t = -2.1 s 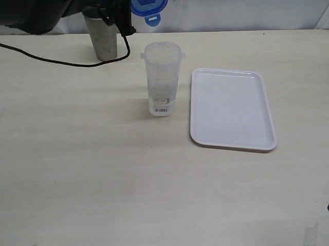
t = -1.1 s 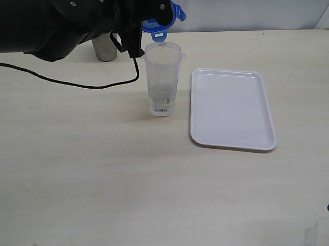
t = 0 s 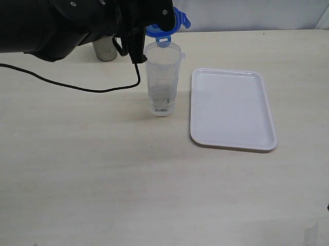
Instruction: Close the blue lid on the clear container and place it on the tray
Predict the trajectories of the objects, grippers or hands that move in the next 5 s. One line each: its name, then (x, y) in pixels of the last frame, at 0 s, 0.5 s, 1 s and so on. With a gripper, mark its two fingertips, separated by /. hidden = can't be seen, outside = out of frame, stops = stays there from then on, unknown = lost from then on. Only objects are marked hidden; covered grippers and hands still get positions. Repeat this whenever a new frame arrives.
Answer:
blue lid: (163, 22) (163, 24) (160, 25) (155, 19) (149, 14) hidden hidden (149, 11) (153, 20) (155, 26) (159, 35)
robot's left gripper: (153, 1)/(153, 3) (153, 1)/(153, 3) (151, 9)/(151, 10) outside outside outside outside outside (139, 8)/(139, 9) (145, 14)/(145, 16) (151, 21)/(151, 22)

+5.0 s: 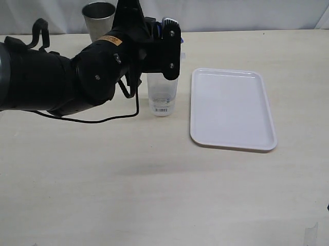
blue lid: (159, 35) (160, 37) (160, 39) (160, 41) (160, 43) (161, 45) (162, 47) (165, 48) stops
robot's left gripper: (151, 21)/(151, 22) (154, 25)/(154, 26) (152, 29)/(152, 31) (155, 37)/(155, 39) (156, 44)/(156, 45) (154, 45)/(154, 46) (155, 53)/(155, 54) (159, 55)/(159, 57) (159, 55)/(159, 56) (162, 55)/(162, 56) (160, 56)/(160, 57)

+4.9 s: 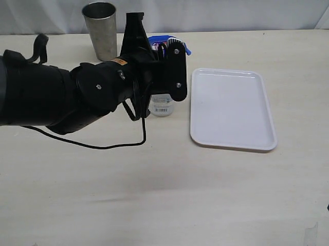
robot's left gripper: (160, 56)/(160, 57) (157, 59)/(157, 61) (156, 52)/(156, 54) (160, 59)/(160, 60) (161, 62)/(161, 64) (160, 63)/(160, 64) (160, 63)/(160, 64) (159, 62)/(160, 63) (160, 63)/(161, 65) (161, 64)/(161, 65) (160, 57)/(162, 73)

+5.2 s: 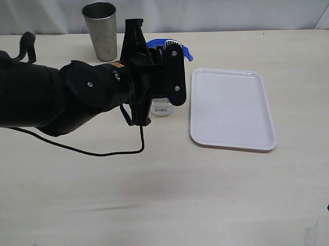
robot's left gripper: (160, 55)/(162, 75) (154, 49)/(160, 85) (132, 45)/(144, 79) (105, 35)/(121, 67) (92, 41)/(92, 41) (107, 19)/(107, 19) (97, 22)/(97, 22) (105, 47)/(105, 47) (105, 47)/(105, 47) stops
robot's right gripper: outside outside outside outside outside outside outside outside outside outside (319, 41)/(322, 40)

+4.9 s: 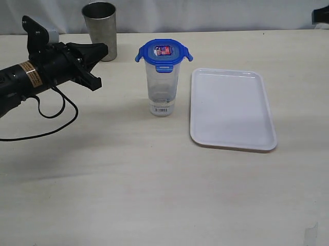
robot's left gripper: (107, 49)/(107, 49) (107, 48)/(107, 48) (108, 49)/(108, 49) (108, 49)/(108, 49) (108, 49)/(108, 49) (108, 49)/(108, 49) (108, 49)/(108, 49) (108, 49)/(108, 49) (108, 49)/(108, 49) (111, 54)/(119, 64) (100, 45)/(126, 77)
robot's right gripper: outside outside (158, 33)/(159, 32) (156, 47)/(157, 47) (157, 51)/(158, 51) (156, 44)/(158, 44) (152, 44)/(163, 38) (152, 52)/(163, 47) (154, 30)/(163, 26) (161, 31)/(163, 30) (163, 31)/(165, 31)

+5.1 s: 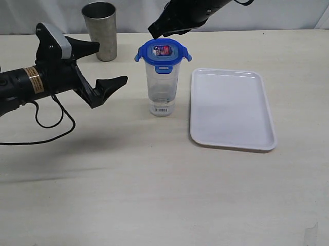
blue lid: (163, 52) (163, 52) (163, 52) (163, 52) (164, 52) (164, 53) (164, 53) (164, 53) (159, 52) stops
robot's left gripper: (101, 48)/(127, 80) (131, 73)/(152, 106) (152, 74)/(170, 105) (158, 74)/(176, 104) (162, 78)/(179, 108) (162, 78)/(179, 108) (162, 78)/(179, 108) (160, 75)/(179, 104) (159, 71)/(179, 99) stops
robot's right gripper: (163, 31)/(165, 31) (163, 31)/(165, 31) (164, 33)/(165, 32) (164, 33)/(165, 32) (164, 34)/(166, 34) outside (208, 61)/(209, 61) (181, 79)/(182, 80) (176, 80)/(177, 81) (168, 83)/(169, 84) (169, 91)/(170, 92)

